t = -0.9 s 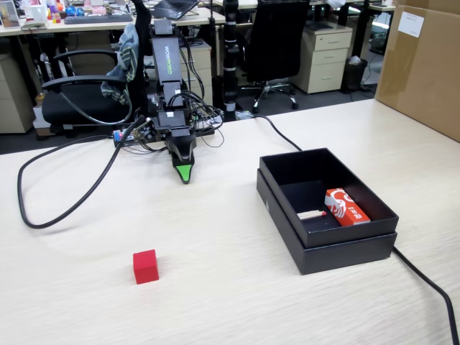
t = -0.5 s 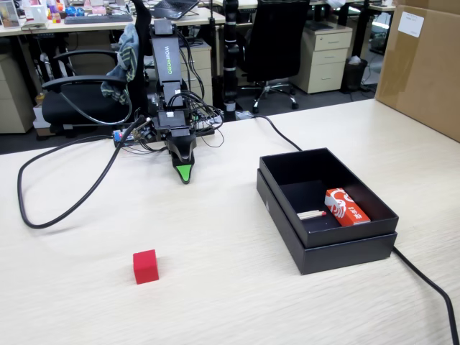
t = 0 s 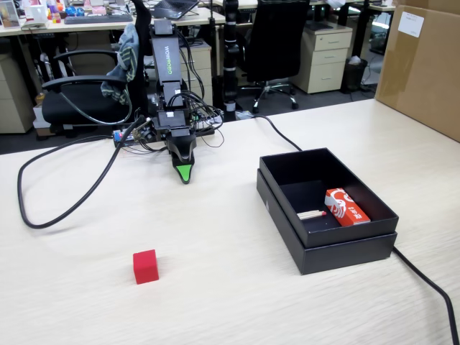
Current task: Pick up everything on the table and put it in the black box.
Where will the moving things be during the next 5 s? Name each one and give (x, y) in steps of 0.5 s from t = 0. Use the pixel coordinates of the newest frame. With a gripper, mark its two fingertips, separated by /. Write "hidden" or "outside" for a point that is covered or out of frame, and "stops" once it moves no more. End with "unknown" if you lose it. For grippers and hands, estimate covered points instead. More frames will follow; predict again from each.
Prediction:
red cube: (146, 267) (146, 267) (146, 267) (146, 267) (146, 267) (146, 267) (146, 267) (146, 267) (146, 264) (157, 242) (217, 165)
black robot gripper: (185, 183)/(185, 180) (185, 183)/(185, 180) (184, 183)/(184, 180) (183, 183)/(183, 180) (166, 172)/(160, 169) (151, 189)/(142, 191) (145, 237)/(137, 249) (146, 256)/(142, 274) (146, 259)/(144, 275) (157, 243)/(158, 254) (214, 170)/(224, 171)

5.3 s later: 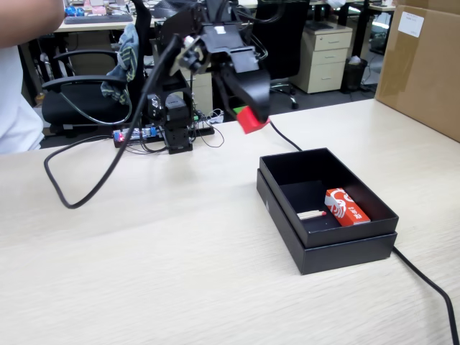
red cube: (252, 119) (281, 151) (290, 182) (290, 189) (293, 193) stops
black robot gripper: (248, 127)/(263, 121) (276, 156)/(293, 155) (285, 184)/(303, 185) (285, 181)/(307, 179) (272, 160)/(297, 155) (212, 155)/(221, 143) (186, 166)/(185, 149) (188, 180)/(187, 170) (189, 180)/(189, 178) stops

